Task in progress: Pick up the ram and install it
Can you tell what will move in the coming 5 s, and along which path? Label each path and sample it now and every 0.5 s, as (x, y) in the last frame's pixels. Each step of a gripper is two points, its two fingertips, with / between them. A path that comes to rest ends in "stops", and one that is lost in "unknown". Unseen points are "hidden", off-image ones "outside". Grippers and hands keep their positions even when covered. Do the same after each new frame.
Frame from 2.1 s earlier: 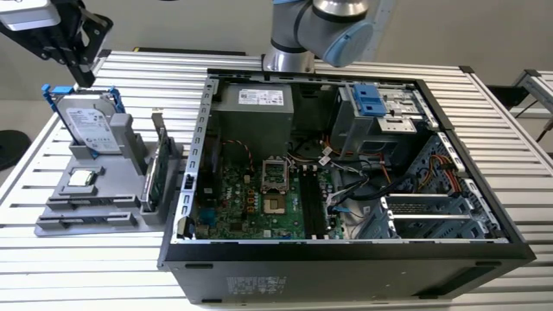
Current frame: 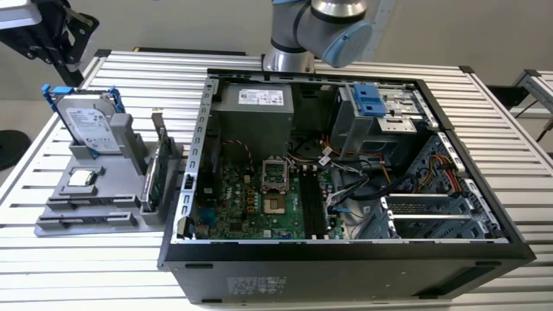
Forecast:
gripper: (74, 85)/(74, 85) (70, 85)/(70, 85) (67, 85)/(67, 85) (64, 85)/(64, 85) (63, 85)/(63, 85) (63, 86)/(63, 86) (61, 88)/(61, 88) (59, 91)/(59, 91) (56, 95)/(56, 95) (54, 98)/(54, 98) (51, 102)/(51, 102)

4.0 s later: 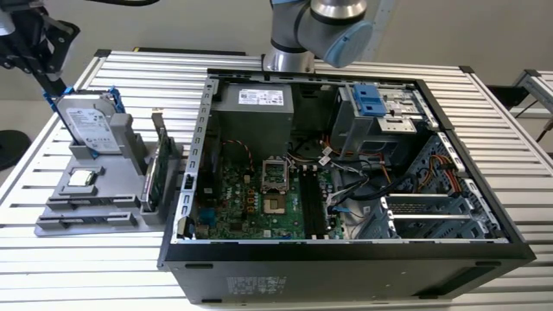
gripper: (56, 95)/(56, 95) (54, 98)/(54, 98) (51, 102)/(51, 102) (49, 105)/(49, 105) (47, 108)/(47, 108) (45, 111)/(45, 111) (43, 113)/(43, 113) (42, 115)/(42, 115) (40, 117)/(40, 117) (37, 121)/(37, 121) (35, 124)/(35, 124)

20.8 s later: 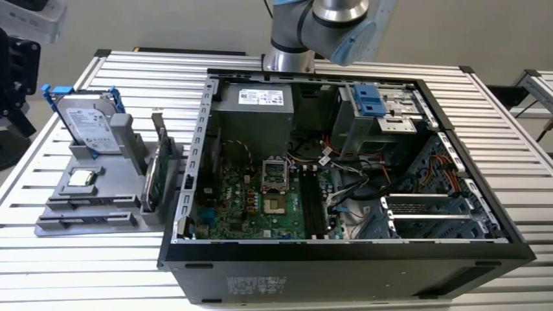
gripper: (23, 136)/(23, 136) (23, 136)/(23, 136) (24, 137)/(24, 137) (28, 139)/(28, 139) (29, 140)/(29, 140) (29, 140)/(29, 140) (30, 141)/(30, 141) (31, 143)/(31, 143) (34, 145)/(34, 145) stops

